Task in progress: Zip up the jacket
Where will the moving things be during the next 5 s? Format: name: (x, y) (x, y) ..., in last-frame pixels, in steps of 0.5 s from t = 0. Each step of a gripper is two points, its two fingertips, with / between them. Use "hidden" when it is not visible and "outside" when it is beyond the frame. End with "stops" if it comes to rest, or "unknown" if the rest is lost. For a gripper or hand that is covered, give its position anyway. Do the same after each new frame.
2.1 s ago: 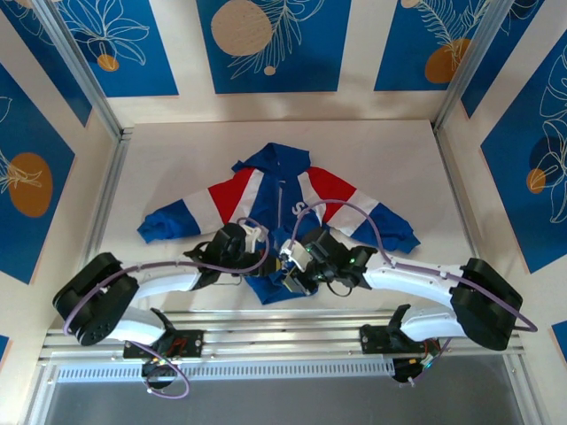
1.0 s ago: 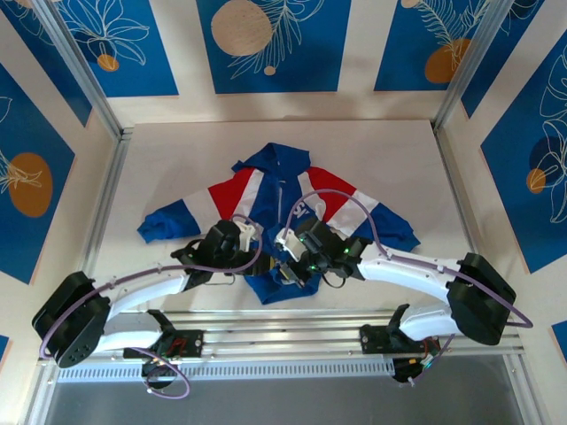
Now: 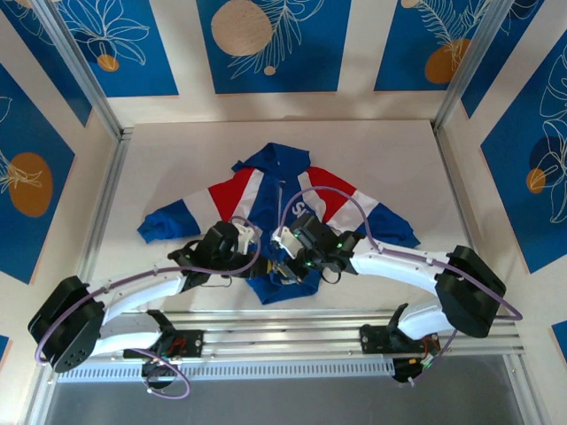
robot's right gripper: (282, 267)/(283, 266) (279, 265)/(280, 265) (279, 267)/(283, 261) (275, 273)/(281, 262) (276, 275)/(280, 268) (278, 270)/(279, 270) (277, 272)/(279, 269) (273, 277)/(276, 271) (274, 273)/(275, 272) (281, 267)/(281, 267) (282, 265)/(283, 265)

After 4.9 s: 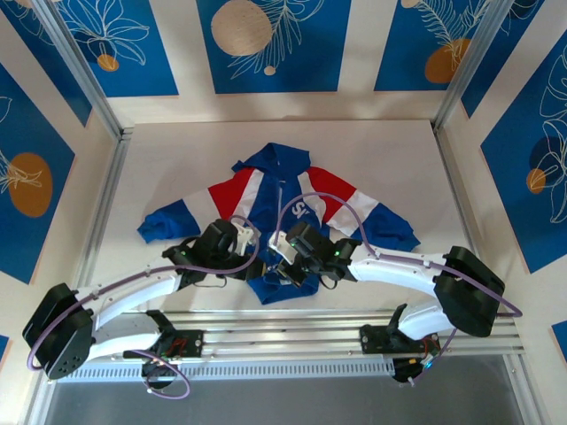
robot's right gripper: (282, 265)/(283, 265) (276, 269)/(277, 267) (272, 273)/(273, 271) (275, 270)/(276, 269) (277, 263)/(277, 263) (276, 272)/(279, 264) (272, 274)/(276, 265) (274, 269)/(276, 265) (278, 266)/(279, 265) (279, 260)/(279, 260) (282, 259)/(283, 258)

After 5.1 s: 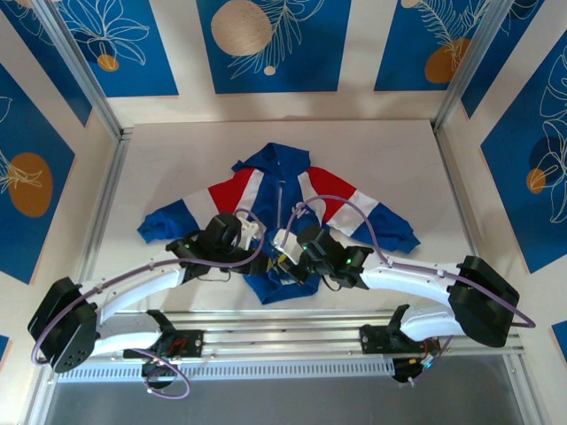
robot's left gripper: (270, 265)/(270, 265) (260, 265)/(270, 267) (260, 269)/(268, 269) (262, 270)/(262, 270) (265, 267)/(265, 267) (259, 266)/(260, 266) (259, 272)/(259, 272) (258, 278)/(258, 278) (260, 274)/(260, 274) stops
robot's right gripper: (282, 259)/(283, 258) (280, 262)/(280, 262) (275, 267)/(276, 267) (274, 263)/(274, 262) (272, 255)/(272, 255) (266, 250)/(267, 249) (269, 250)/(269, 250) (275, 260)/(278, 253) (271, 278)/(274, 266) stops

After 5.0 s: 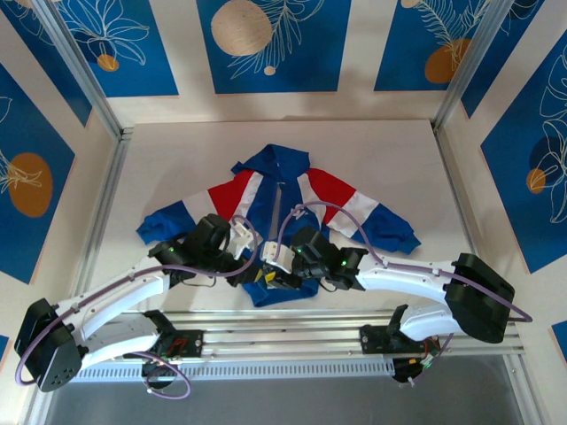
robot's right gripper: (268, 276)/(270, 264) (268, 275)/(270, 267) (269, 274)/(270, 270) (266, 278)/(269, 268) (264, 269)/(266, 262) (266, 269)/(269, 260) (263, 272)/(266, 261) (261, 261)/(265, 252) (261, 262)/(262, 258) (260, 269)/(263, 258) (259, 270)/(260, 266)

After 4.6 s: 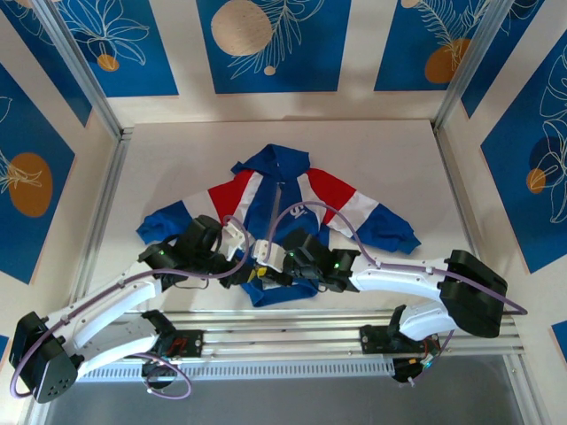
robot's left gripper: (253, 274)/(254, 274) (252, 275)/(252, 275) (252, 275)/(252, 275) (252, 275)/(252, 275) (252, 275)/(252, 275) (252, 273)/(252, 273) (252, 270)/(253, 270) (247, 272)/(252, 275) (226, 278)/(239, 276) (234, 274)/(240, 273) (237, 274)/(237, 274)
robot's right gripper: (260, 270)/(263, 258) (261, 269)/(261, 268) (264, 268)/(264, 267) (261, 274)/(262, 272) (256, 275)/(257, 270) (261, 263)/(261, 262) (263, 258)/(263, 257) (261, 262)/(261, 261) (253, 273)/(253, 273) (249, 273)/(249, 273) (249, 270)/(249, 269)

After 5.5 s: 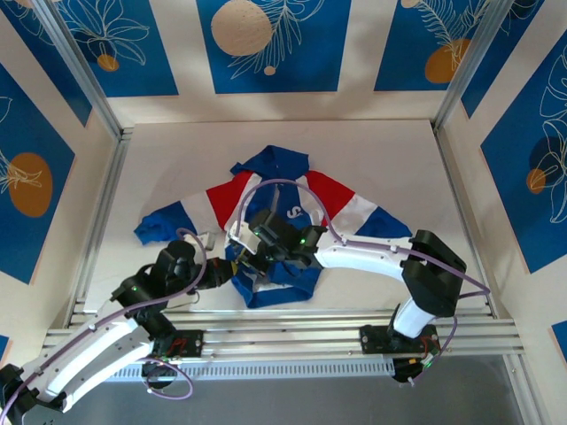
robot's left gripper: (235, 268)/(235, 268) (231, 276)/(232, 276) (243, 270)/(243, 270) (248, 266)/(248, 266) (248, 266)/(249, 266) (248, 267)/(248, 267) (248, 267)/(248, 267) (246, 267)/(247, 267) (242, 269)/(242, 269) (241, 266)/(241, 266) (238, 266)/(239, 266)
robot's right gripper: (245, 254)/(245, 253) (256, 248)/(256, 247) (256, 273)/(257, 268) (257, 275)/(260, 265) (254, 270)/(257, 260) (256, 270)/(257, 264) (256, 270)/(258, 263) (252, 266)/(253, 263) (254, 266)/(254, 265) (253, 251)/(254, 251) (257, 235)/(257, 235)

